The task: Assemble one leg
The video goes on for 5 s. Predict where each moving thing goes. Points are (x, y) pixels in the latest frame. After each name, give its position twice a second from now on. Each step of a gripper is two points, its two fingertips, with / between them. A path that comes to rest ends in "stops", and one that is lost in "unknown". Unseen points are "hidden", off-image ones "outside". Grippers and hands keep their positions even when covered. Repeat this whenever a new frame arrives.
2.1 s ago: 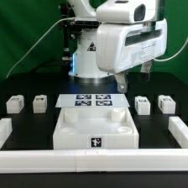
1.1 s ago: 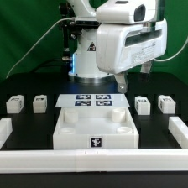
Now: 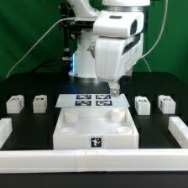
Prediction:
white square tabletop: (96, 129) (96, 129) (96, 129) (96, 129) (96, 129) (96, 129) (96, 129) (96, 129) (96, 129) (108, 131) (127, 134)
gripper: (116, 95)/(125, 85) (114, 98)/(113, 87) (105, 106)/(103, 93) (103, 114)/(102, 100) (100, 115)/(98, 102) (97, 120)/(96, 105) (97, 120)/(96, 107) (96, 115)/(96, 112) (96, 114)/(96, 113) (103, 116)/(103, 114) (124, 119)/(124, 118)

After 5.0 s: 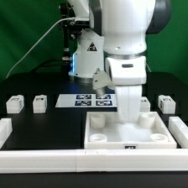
white square tabletop: (127, 134) (132, 135) (137, 136) stops
gripper: (124, 119)/(124, 118) (133, 120)/(133, 119) (133, 121)/(132, 119) (134, 127)/(131, 113) (131, 115)/(130, 102) (126, 100)/(129, 90) (121, 100)/(134, 91) (124, 97)/(149, 93) (146, 97)/(173, 93) (155, 97)/(181, 94) (150, 97)/(176, 94)

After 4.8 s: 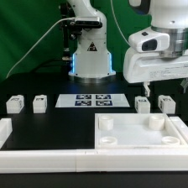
white table leg: (167, 104) (167, 104) (167, 104) (167, 104) (167, 104) (167, 104) (167, 104) (166, 104) (165, 102) (164, 90) (162, 79)
gripper: (151, 96)/(177, 93) (155, 98)/(180, 95) (156, 99)/(180, 97) (162, 100)/(186, 99) (158, 99)/(182, 97) (157, 103)/(181, 102) (155, 105)/(179, 103) (159, 105)/(173, 104) (161, 105)/(172, 104) (162, 94)/(172, 94) (156, 75)/(168, 76)

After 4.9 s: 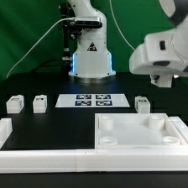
white table leg: (162, 79) (165, 80) (165, 82) (169, 82) (170, 80) (171, 80) (167, 79) (161, 79) (156, 87) (170, 96) (170, 105)
gripper: (156, 76)/(168, 76) (161, 80)/(173, 80) (160, 78)/(172, 78) (163, 77)/(175, 76) (163, 75)/(175, 73) (165, 74)/(178, 72) (156, 71)/(169, 69) (152, 72)/(166, 70) (147, 78)/(161, 77) (160, 87)/(175, 85) (164, 91)/(178, 89)

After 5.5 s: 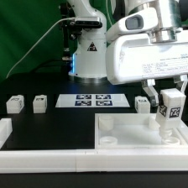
white table leg: (171, 113) (172, 116) (173, 120) (174, 123) stops
gripper: (161, 104)/(175, 102) (164, 108)/(178, 106) (166, 113)/(180, 111) (165, 115)/(179, 113) (164, 115)/(178, 113) (156, 116)/(186, 111) (156, 105)/(186, 101) (157, 106)/outside (150, 106)/(180, 98) (150, 108)/(180, 99) (156, 114)/(186, 104)

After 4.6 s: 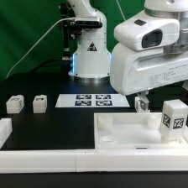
gripper: (150, 108)/(181, 99) (157, 116)/outside (164, 117)/(184, 110) (167, 116)/(181, 112) (167, 115)/(184, 114) (168, 112)/(185, 116) (172, 111)/(184, 118) (169, 107)/outside (165, 108)/outside (160, 113)/outside (158, 118)/outside

